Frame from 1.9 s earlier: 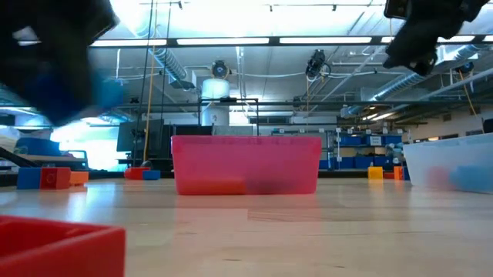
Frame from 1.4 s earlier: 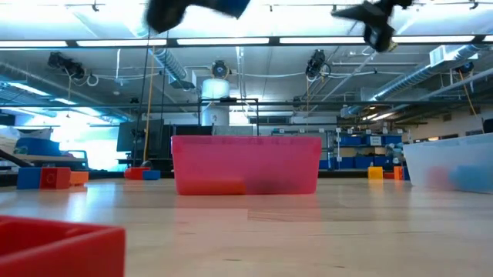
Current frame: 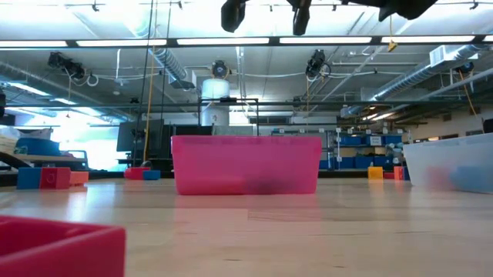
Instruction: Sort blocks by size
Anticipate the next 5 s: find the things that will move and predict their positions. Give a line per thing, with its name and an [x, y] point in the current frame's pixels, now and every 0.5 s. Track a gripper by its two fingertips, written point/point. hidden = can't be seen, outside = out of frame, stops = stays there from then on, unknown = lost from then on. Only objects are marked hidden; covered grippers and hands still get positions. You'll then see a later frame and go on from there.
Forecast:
robot's left gripper: outside outside [284, 4]/outside [280, 14]/outside [280, 15]/outside [257, 31]/[269, 4] [159, 58]/[174, 44] [80, 120]/[98, 114] outside outside outside
robot's right gripper: outside outside [312, 20]/[315, 34] [429, 106]/[440, 111] [451, 147]/[465, 148] [458, 143]/[473, 142] [411, 94]/[426, 104] [400, 97]/[415, 106] [399, 99]/[412, 107] [394, 96]/[406, 105] [393, 97]/[405, 107]

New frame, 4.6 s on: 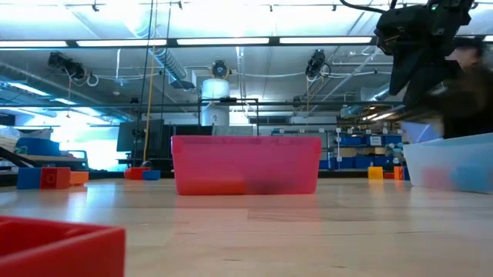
robot's left gripper: outside outside outside outside outside outside outside outside outside outside [26, 72]/[31, 69]
robot's right gripper: [394, 96]/[406, 105] [393, 98]/[404, 107] [392, 98]/[403, 107] [393, 98]/[403, 107] [393, 99]/[402, 107] [391, 98]/[401, 106] [391, 98]/[400, 106] [387, 95]/[396, 104] [387, 95]/[395, 104] [386, 95]/[394, 103] [374, 102]/[384, 110]

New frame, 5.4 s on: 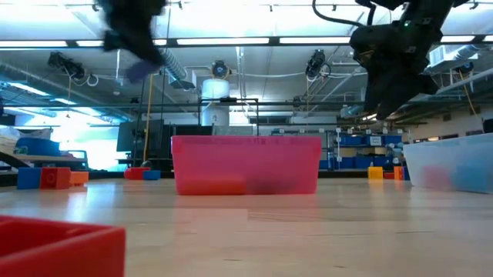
long purple block: [145, 67] [200, 126] [222, 129] [269, 103] hidden hidden hidden hidden hidden hidden hidden
pink plastic bin: [246, 165] [261, 164] [317, 164] [313, 164] [292, 164] [278, 165] stops
robot's left gripper: [158, 68]/[160, 65] [213, 133]/[214, 131] [237, 119]/[238, 116] [288, 104]/[289, 100] [281, 151]/[283, 149] [252, 164]/[254, 163] [252, 154]/[258, 150] [250, 93]/[257, 90] [208, 54]/[215, 43] [187, 59]/[192, 43] [176, 44]/[177, 23]
robot's right gripper: [368, 113]/[379, 120] [355, 92]/[369, 104] [353, 90]/[368, 102] [359, 90]/[372, 102] [366, 88]/[377, 101] [370, 90]/[380, 102] [370, 90]/[380, 102] [367, 64]/[375, 78] [357, 53]/[362, 73] [467, 31]/[459, 48] outside

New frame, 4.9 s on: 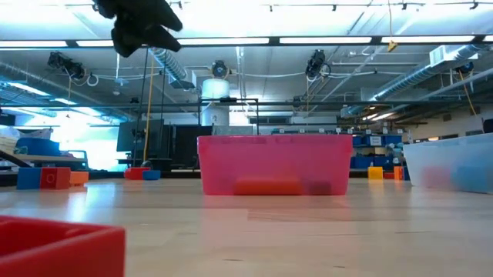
long pink block: hidden hidden hidden hidden [398, 2] [294, 78] hidden hidden hidden hidden hidden
robot's left gripper: [180, 48]/[181, 29] [179, 30]/[178, 6] [183, 17]/outside [183, 14]/outside [167, 14]/outside [154, 6]/outside [137, 2]/outside outside [130, 26]/[116, 3] [130, 13]/outside [129, 13]/outside
robot's right gripper: outside outside outside outside [433, 6]/[438, 15] [262, 70]/[268, 76] [254, 149]/[264, 151] [316, 50]/[337, 68] outside outside outside

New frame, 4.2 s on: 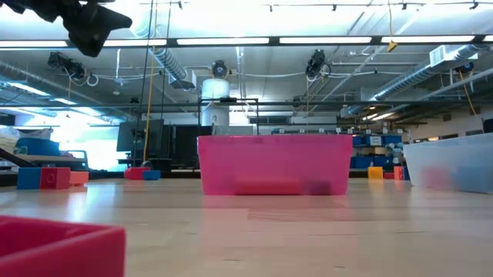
small blue block: hidden hidden hidden hidden hidden hidden [287, 32] [251, 82] [252, 121] hidden hidden
robot's left gripper: [131, 22]/outside [129, 13]/outside [129, 13]/outside [129, 13]/outside [129, 14]/outside [129, 13]/outside [133, 10]/outside [139, 24]/[131, 2] [144, 35]/[141, 17] [145, 36]/[142, 18] [148, 31]/[145, 11]
robot's right gripper: outside outside outside outside outside outside [277, 34]/[289, 42] [247, 72]/[256, 78] [245, 144]/[254, 147] [247, 145]/[260, 151] [268, 83]/[282, 90]

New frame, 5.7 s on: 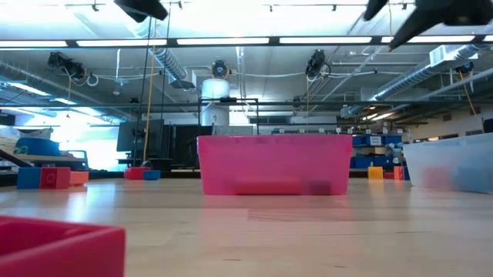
small red block: [57, 251] [57, 251] [57, 251] [57, 251] [81, 233] [119, 225] [191, 152] [250, 85] [260, 105] hidden hidden
robot's left gripper: [164, 17]/outside [162, 30]/[120, 4] [196, 78]/[3, 0] [95, 154]/outside [107, 269]/outside [187, 234]/outside [178, 226]/[139, 250] [258, 76]/[256, 72] [261, 106]/[262, 106] [248, 144]/[251, 145] [244, 147]/[250, 147]
robot's right gripper: [366, 25]/[390, 50] [423, 21]/[443, 50] outside outside outside outside outside outside [448, 43]/[466, 60] [395, 70]/[422, 79] [385, 75]/[413, 83]

